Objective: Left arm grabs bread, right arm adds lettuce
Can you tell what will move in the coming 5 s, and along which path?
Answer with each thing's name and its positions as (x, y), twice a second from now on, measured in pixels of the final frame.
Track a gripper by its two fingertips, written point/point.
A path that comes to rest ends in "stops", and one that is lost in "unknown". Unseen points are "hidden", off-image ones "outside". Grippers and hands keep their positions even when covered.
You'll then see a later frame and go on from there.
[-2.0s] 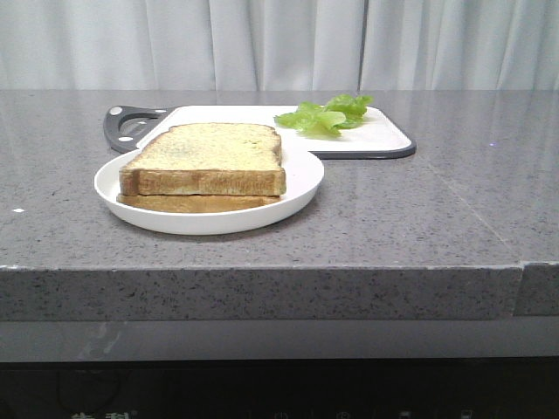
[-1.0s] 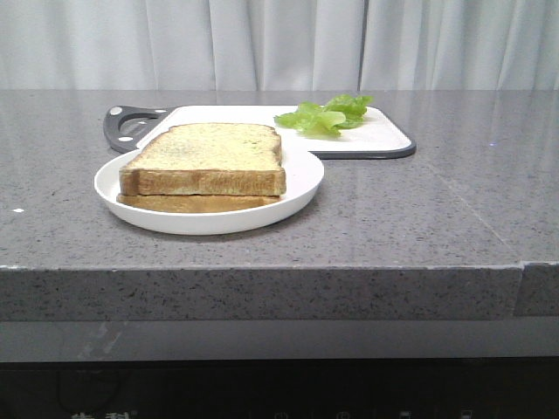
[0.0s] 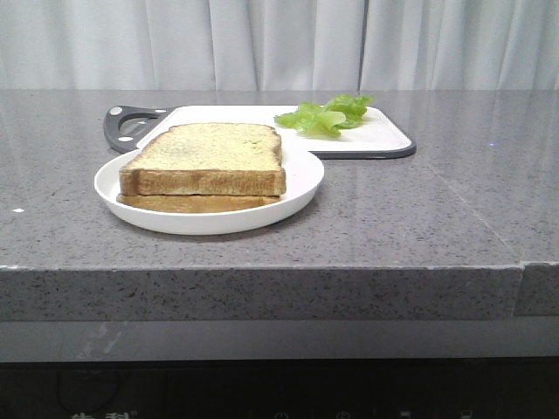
top bread slice: (204, 159) (204, 159) (204, 159) (204, 159) (204, 159) (204, 159) (204, 159) (196, 136) (170, 69) (83, 42) (18, 48)
robot's left gripper: outside outside outside outside (79, 83)/(113, 55) (143, 145)/(179, 126) (151, 168)/(186, 150) (168, 160)/(174, 157) (162, 88)/(165, 86) outside outside

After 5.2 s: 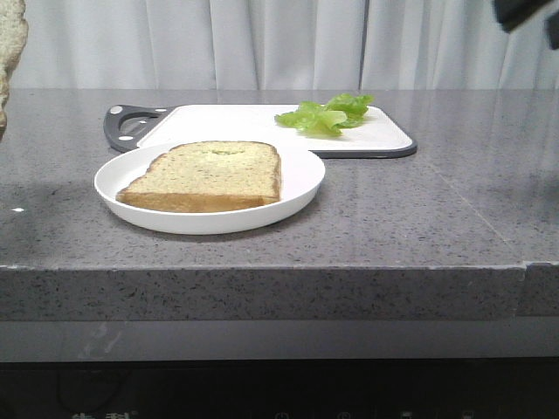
top bread slice: (9, 52) (9, 52) (7, 45) (7, 40) (7, 39) (7, 38) (6, 38) (23, 31) (73, 9) (180, 69) (194, 100)
green lettuce leaf: (324, 115) (324, 115) (316, 114) (309, 82) (260, 31) (208, 53) (185, 120) (204, 144) (207, 151) (207, 153) (208, 158)
robot's left gripper: outside outside outside outside outside outside outside outside outside (131, 47)/(133, 43) (164, 123)/(165, 120)
robot's right gripper: (505, 9)/(552, 34) (396, 51)/(427, 70) (339, 102)/(365, 116) (330, 105)/(333, 106) outside outside/(202, 4) (201, 103)/(205, 105) (227, 128)/(249, 137) (332, 9)/(362, 22) outside outside

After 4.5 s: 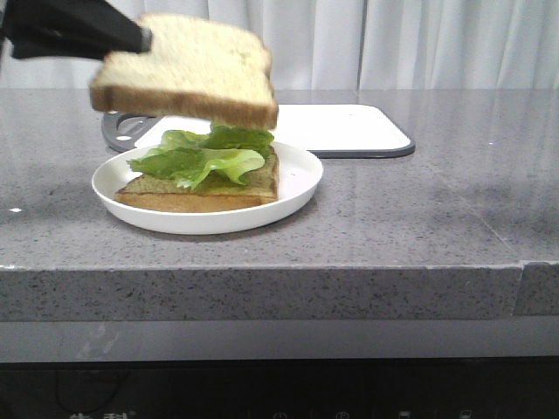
top bread slice: (184, 72) (195, 101) (205, 131) stops
green lettuce leaf: (207, 153) (208, 158) (209, 164) stops
robot's left gripper: (135, 54)/(137, 50) (164, 123)/(165, 120) (137, 135)/(156, 101) outside outside outside outside outside outside outside outside

